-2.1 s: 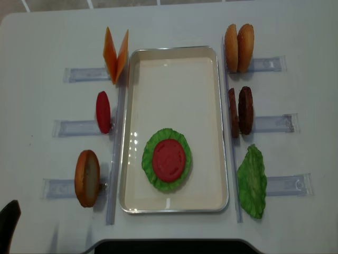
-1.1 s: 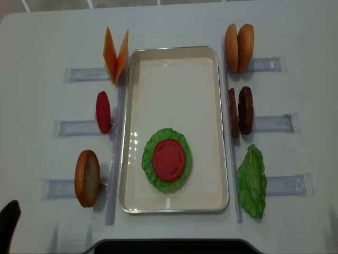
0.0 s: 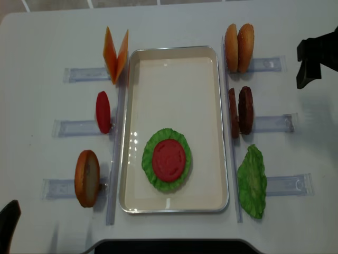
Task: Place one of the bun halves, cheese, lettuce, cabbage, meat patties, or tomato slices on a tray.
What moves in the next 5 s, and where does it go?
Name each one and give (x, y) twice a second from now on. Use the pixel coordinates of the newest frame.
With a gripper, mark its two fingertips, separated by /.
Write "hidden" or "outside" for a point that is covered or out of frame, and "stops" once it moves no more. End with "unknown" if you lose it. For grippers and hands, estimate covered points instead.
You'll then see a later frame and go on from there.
brown meat patty: (233, 113) (233, 113) (233, 113) (233, 113) (233, 113) (233, 113) (233, 113) (233, 113) (233, 113) (234, 111) (229, 103)
right gripper: (299, 88)/(337, 92) (234, 93)/(275, 96) (210, 107)/(250, 106) (203, 113)/(242, 110) (204, 112)/(242, 109) (206, 112)/(242, 108) (208, 114)/(242, 110) (210, 116)/(241, 113) (218, 117)/(238, 114) (227, 112)/(237, 110) (224, 99)/(232, 99)

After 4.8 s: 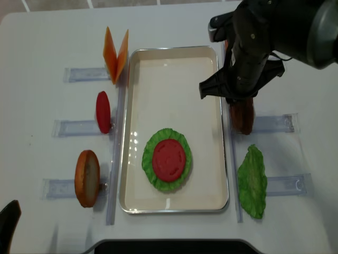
brown meat patty: (236, 107) (214, 96) (170, 131) (164, 144) (157, 157) (159, 158) (160, 158) (163, 159) stops
right gripper: (230, 104)/(239, 103) (210, 89)/(215, 90) (170, 131)/(172, 129) (164, 143)/(165, 140) (158, 155)/(157, 152) (159, 157)/(158, 154) (161, 158)/(159, 153) (164, 142)/(156, 131) (225, 134)/(221, 128) (301, 127)/(302, 129) outside

